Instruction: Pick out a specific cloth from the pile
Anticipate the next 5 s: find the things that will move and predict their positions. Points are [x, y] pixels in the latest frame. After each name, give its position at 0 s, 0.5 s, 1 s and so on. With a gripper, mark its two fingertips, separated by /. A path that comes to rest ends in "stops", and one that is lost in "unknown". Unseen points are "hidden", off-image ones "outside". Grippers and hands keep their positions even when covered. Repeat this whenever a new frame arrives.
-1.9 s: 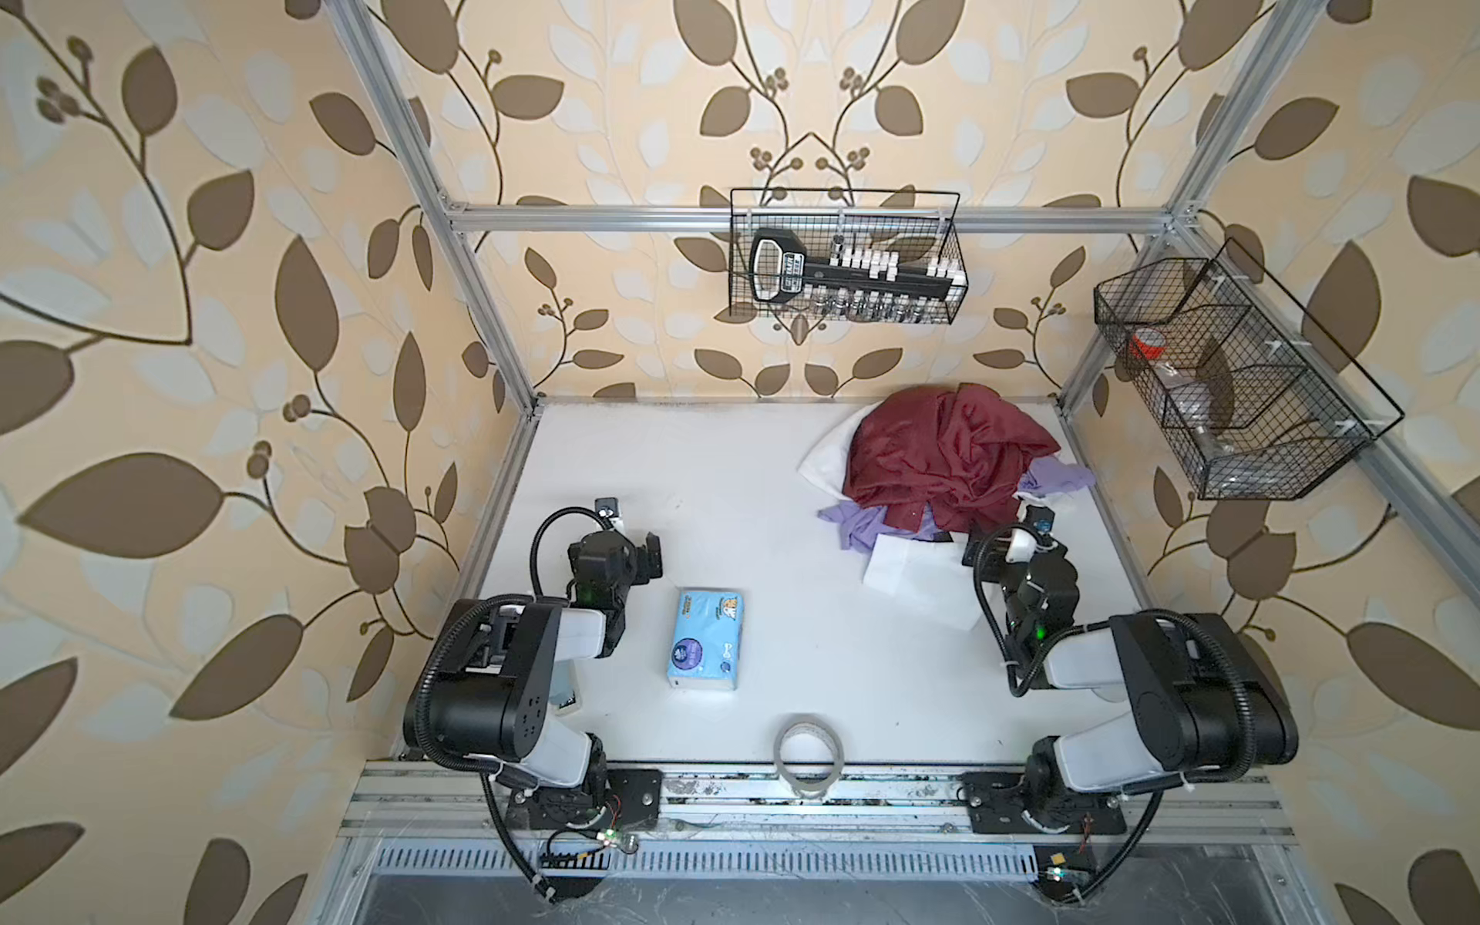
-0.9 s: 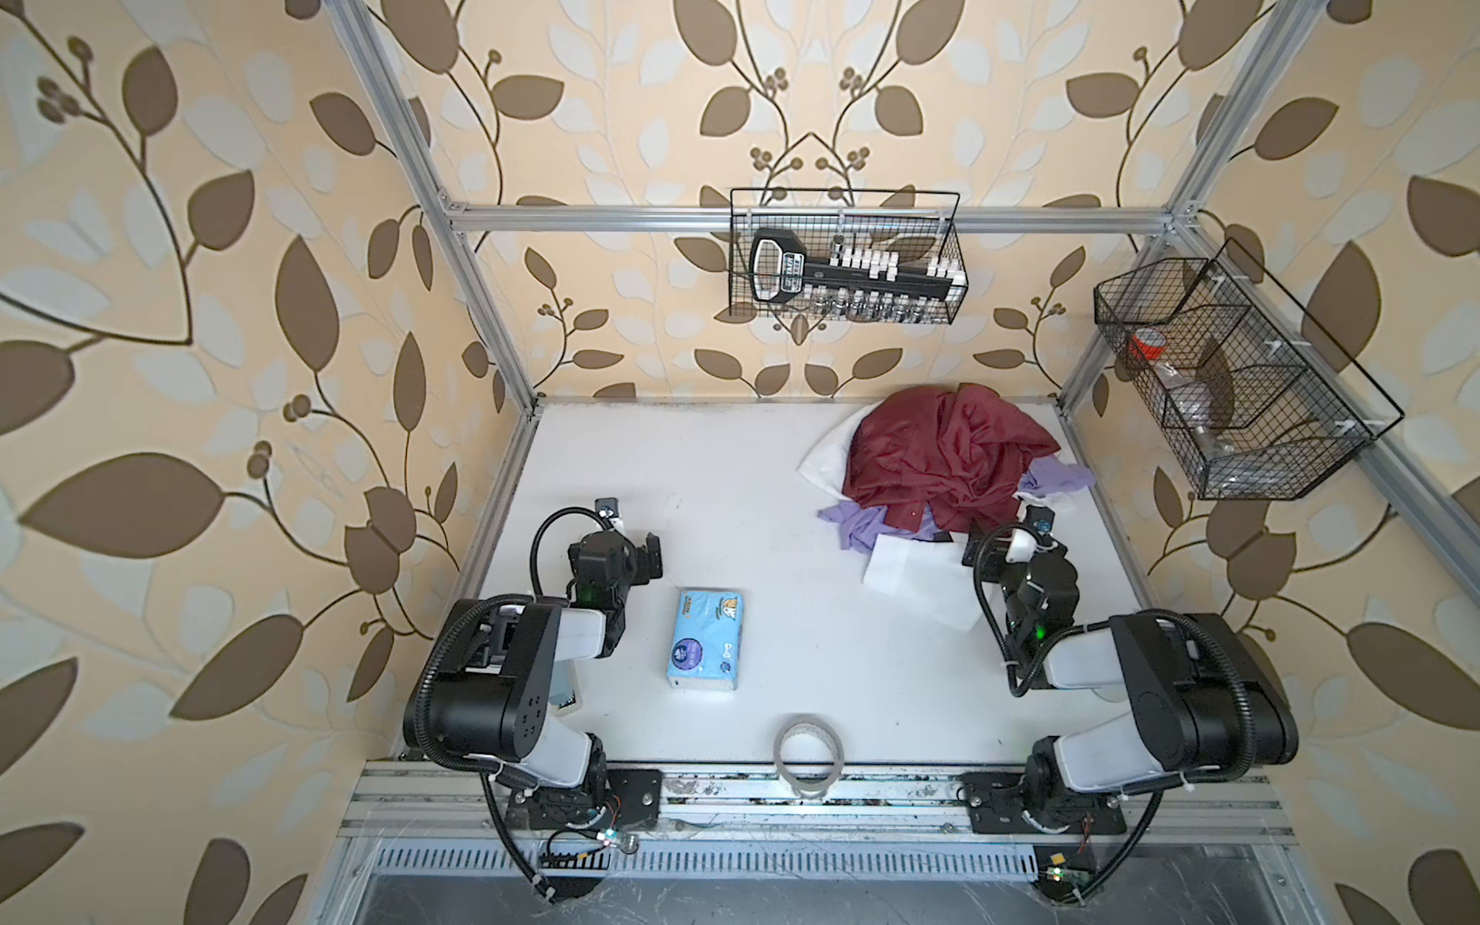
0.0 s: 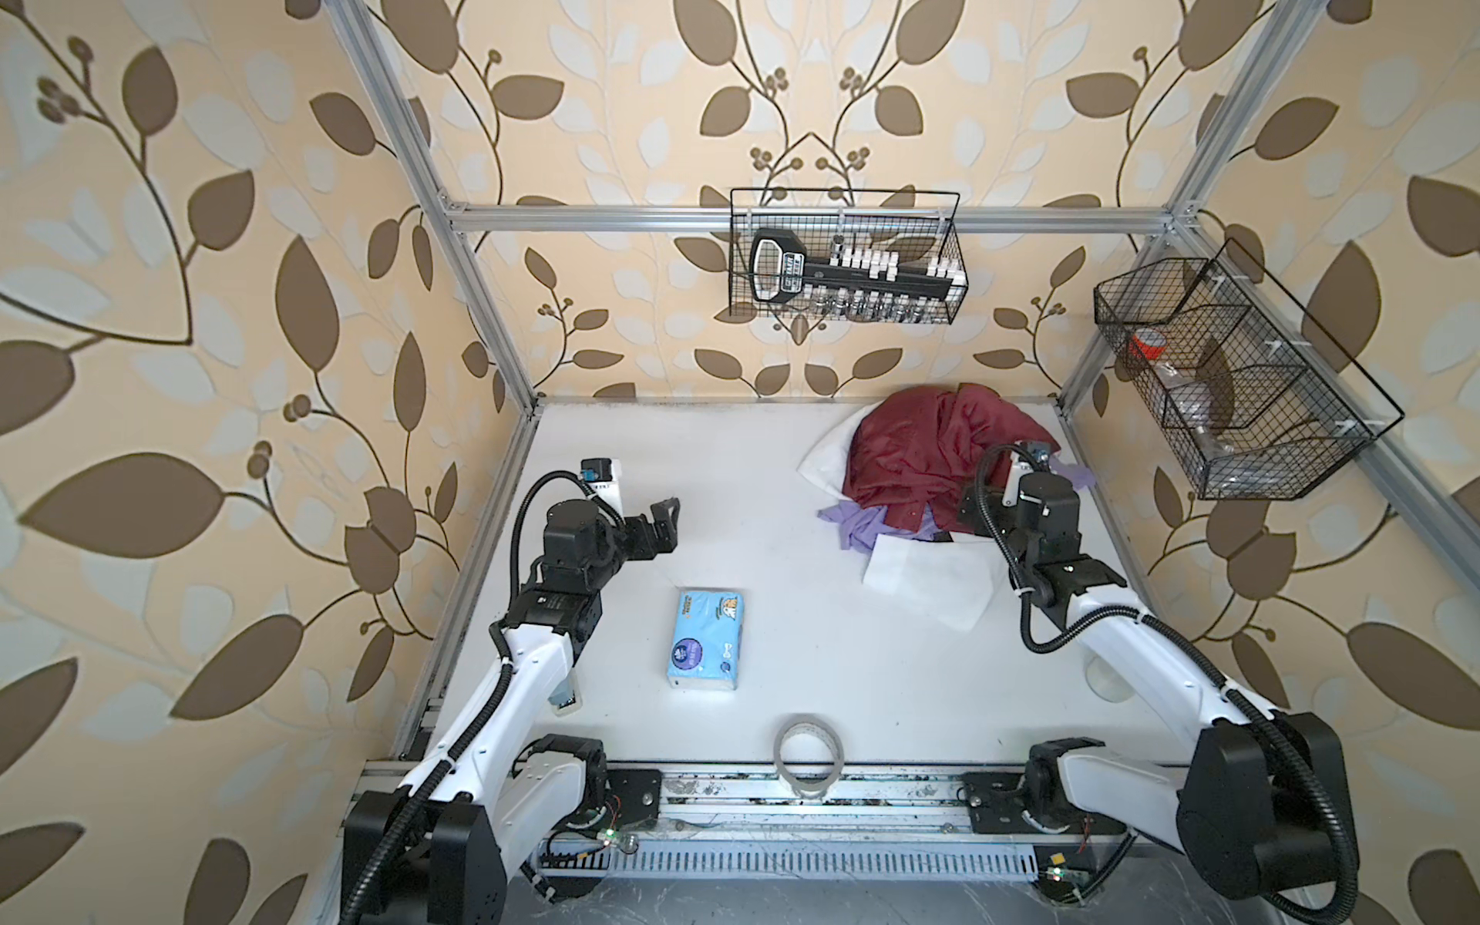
purple printed T-shirt: [943, 497] [943, 497] [943, 497] [943, 497] [948, 472] [962, 427] [979, 420] [998, 402] [966, 375] [829, 400] [694, 428]
maroon cloth: [943, 456] [943, 456] [943, 456] [943, 456] [953, 439] [968, 432] [986, 436] [1030, 489] [1045, 508] stops
black cloth: [911, 527] hidden hidden hidden [906, 527] [895, 533] [869, 540] stops
left gripper: [634, 502]/[675, 502] [675, 514]/[718, 528] [702, 522]/[747, 546] [703, 520]/[749, 546] [708, 520]/[754, 550] [708, 520]/[754, 554] [706, 520]/[752, 553] [707, 522]/[753, 555] [700, 520]/[749, 550] [675, 515]/[730, 543] [655, 512]/[714, 533]
right gripper: [967, 493]/[1004, 493] [890, 526]/[916, 512] [840, 547]/[855, 528] [842, 543]/[849, 534] [876, 474]/[886, 467] [930, 409]/[942, 404] [965, 375]/[977, 369] [1001, 298]/[1012, 291] [993, 229]/[1004, 224] [836, 223]/[847, 217] [676, 287]/[686, 280]

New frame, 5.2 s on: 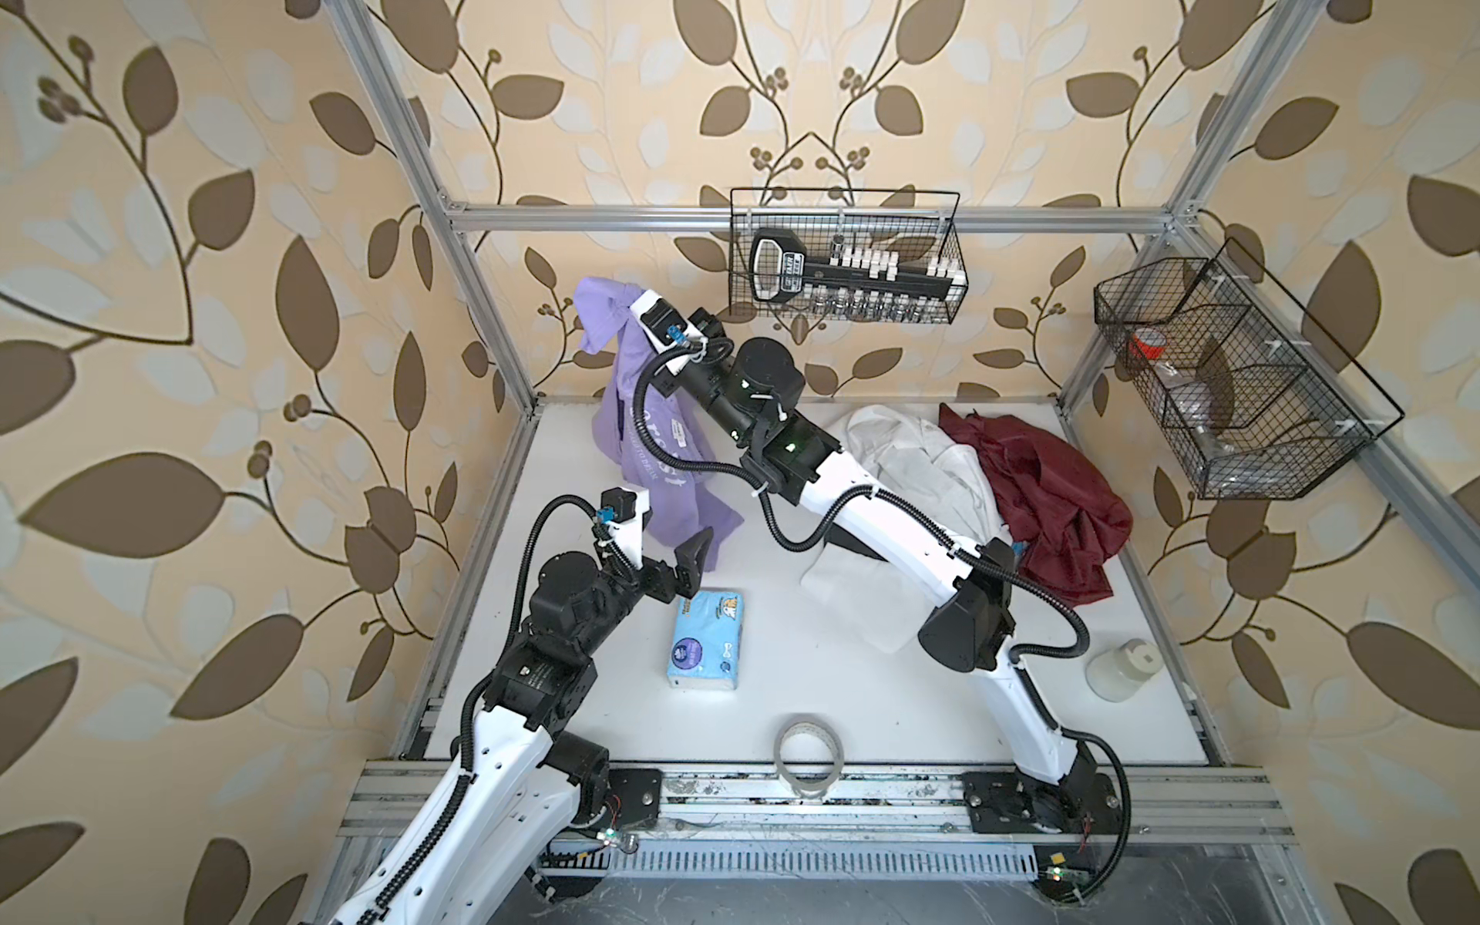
purple printed T-shirt: [657, 430] [678, 460] [680, 479] [680, 479] [669, 480] [625, 483] stops
left gripper: [650, 511]/[710, 530] [647, 511]/[708, 530] [647, 511]/[708, 530] [647, 511]/[708, 530] [647, 511]/[708, 530] [647, 511]/[710, 530] [635, 512]/[702, 527] [580, 523]/[665, 522] [571, 552]/[654, 547] [576, 560]/[654, 552] [576, 543]/[647, 534]
right gripper: [636, 321]/[645, 315] [679, 393]/[687, 382] [691, 523]/[701, 499] [709, 468]/[727, 448] [689, 477]/[705, 459] [653, 485]/[670, 467] [732, 460]/[756, 447] [895, 461]/[934, 459] [959, 527]/[1005, 527] stops

